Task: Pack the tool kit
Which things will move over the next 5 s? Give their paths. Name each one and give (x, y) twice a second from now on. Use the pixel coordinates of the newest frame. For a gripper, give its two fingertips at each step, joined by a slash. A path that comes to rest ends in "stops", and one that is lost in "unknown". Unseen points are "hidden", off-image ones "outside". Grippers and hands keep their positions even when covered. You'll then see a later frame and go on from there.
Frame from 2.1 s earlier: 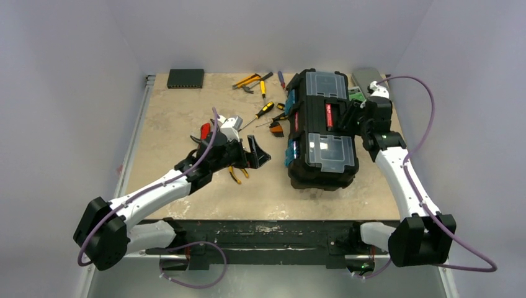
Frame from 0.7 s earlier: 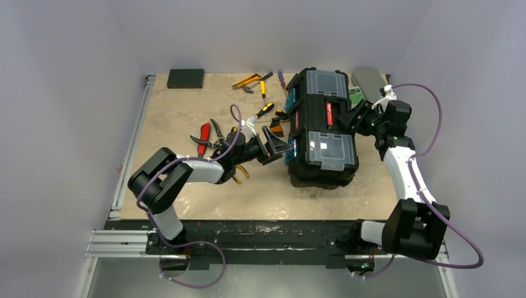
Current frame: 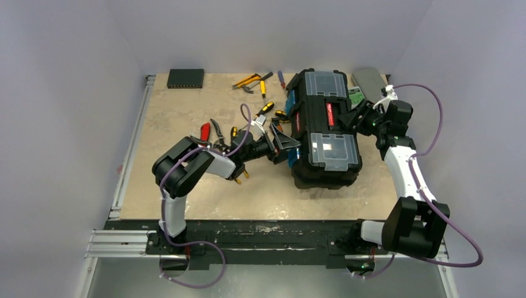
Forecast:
left gripper: (301, 144)/(273, 123) (302, 144)/(273, 123) (302, 147)/(274, 127) (302, 153)/(276, 132) (304, 151)/(278, 130) (306, 147)/(283, 123) (302, 146)/(284, 121) (291, 147)/(277, 124) (291, 153)/(274, 128) stops
right gripper: (339, 122)/(365, 100) (340, 122)/(365, 100) (340, 122)/(365, 100) (340, 122)/(365, 100) (341, 120)/(367, 100) (344, 120)/(368, 100) (343, 122)/(362, 99) (337, 122)/(354, 98) (341, 116)/(365, 98) (344, 114)/(370, 98) (345, 112)/(373, 98)

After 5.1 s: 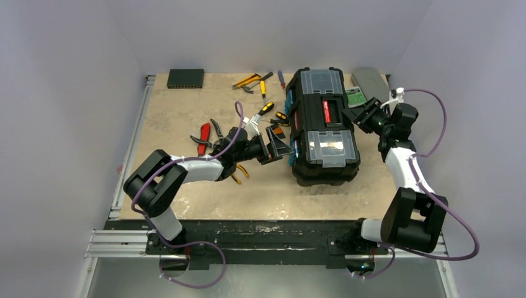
black toolbox with blue latches: (322, 126) (322, 126) (322, 126) (325, 125) (331, 123) (333, 123) (334, 123) stops
left gripper: (293, 151)/(270, 128) (288, 146)/(263, 124) (286, 147)/(261, 124) (285, 148)/(260, 124) (295, 149)/(273, 125) (304, 141)/(276, 120) (310, 140)/(280, 119) (314, 140)/(283, 120) (315, 137)/(284, 119) stops
right gripper: (345, 112)/(374, 98) (336, 123)/(356, 100) (336, 123)/(352, 98) (340, 121)/(359, 98) (350, 116)/(376, 99) (352, 116)/(380, 99) (353, 116)/(381, 99) (356, 115)/(384, 99) (360, 116)/(388, 100) (358, 116)/(382, 98) (356, 115)/(377, 94)

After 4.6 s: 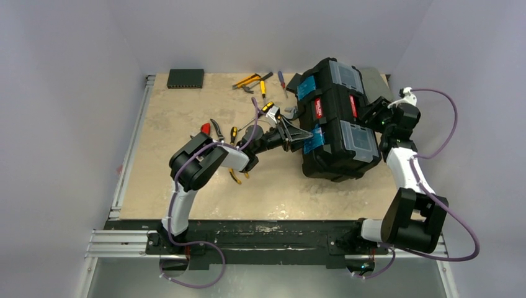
black toolbox with blue latches: (337, 120) (335, 119) (331, 117) (328, 116) (327, 115) (324, 115) (321, 114) (315, 113) (318, 112) (321, 110) (326, 110)
left gripper: (313, 135)/(282, 117) (312, 134)/(281, 117) (306, 130)/(276, 115) (302, 128)/(272, 114) (299, 126)/(269, 113) (296, 123)/(265, 112) (292, 121)/(261, 110) (283, 119)/(254, 108) (293, 121)/(263, 107) (301, 122)/(269, 106) (308, 120)/(277, 104)
right gripper: (358, 116)/(381, 97) (355, 115)/(375, 93) (348, 116)/(359, 92) (343, 117)/(348, 90) (339, 116)/(343, 88) (334, 115)/(338, 89) (328, 115)/(330, 88) (320, 116)/(321, 90) (335, 117)/(347, 95) (345, 116)/(365, 97) (351, 115)/(373, 97)

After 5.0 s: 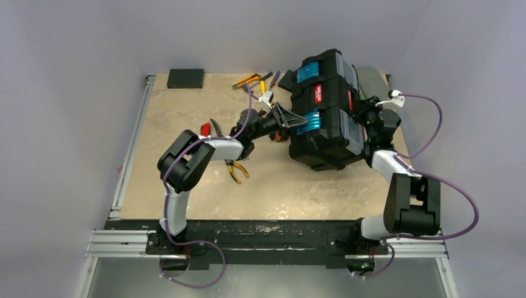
black toolbox with blue latches: (326, 110) (317, 116) (316, 116) (316, 116) (314, 118) (311, 119) (314, 121) (321, 123) stops
blue and red screwdriver: (273, 82) (257, 83) stops
flat black case: (294, 83) (280, 83) stops
yellow-handled tool: (263, 89) (252, 88) stops
left gripper: (308, 120)/(278, 104) (313, 117)/(282, 100) (313, 117)/(282, 100) (314, 117)/(283, 100) (312, 119)/(282, 100) (309, 123)/(281, 100) (302, 127)/(279, 100) (290, 129)/(273, 100) (306, 134)/(298, 103) (311, 133)/(305, 102) (316, 130)/(310, 100)
right gripper: (352, 115)/(373, 97) (346, 137)/(363, 119) (346, 137)/(362, 119) (346, 137)/(362, 119) (335, 138)/(349, 116) (322, 138)/(331, 111) (316, 138)/(323, 109) (316, 132)/(313, 103) (317, 133)/(314, 104) (323, 138)/(326, 108) (327, 137)/(338, 110)

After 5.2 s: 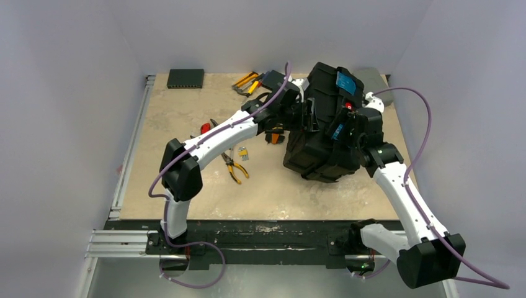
right gripper: (328, 135)/(344, 110) (334, 129)/(357, 109) (340, 128)/(365, 110) (344, 124)/(373, 111) (346, 130)/(379, 122) (338, 134)/(363, 116) (330, 138)/(345, 111) (329, 139)/(338, 110) (331, 137)/(341, 109) (335, 130)/(358, 110) (338, 126)/(365, 108)

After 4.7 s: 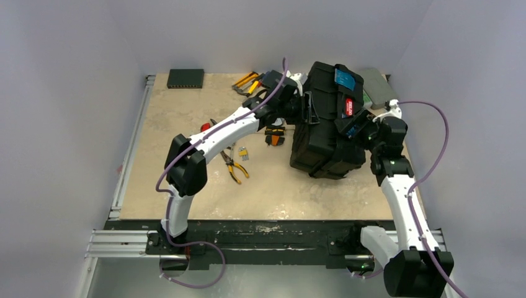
left gripper: (319, 122)/(310, 92) (319, 122)/(310, 92) (312, 125)/(307, 94) (297, 114)/(296, 85) (307, 105)/(301, 78) (317, 96)/(306, 70) stops
right gripper: (337, 126)/(363, 109) (339, 126)/(367, 107) (349, 118)/(371, 90) (345, 94)/(363, 68) (340, 88)/(356, 61) (335, 82)/(349, 55) (335, 80)/(349, 53) (338, 79)/(351, 52) (340, 78)/(352, 51) (340, 79)/(358, 54) (344, 87)/(363, 63)

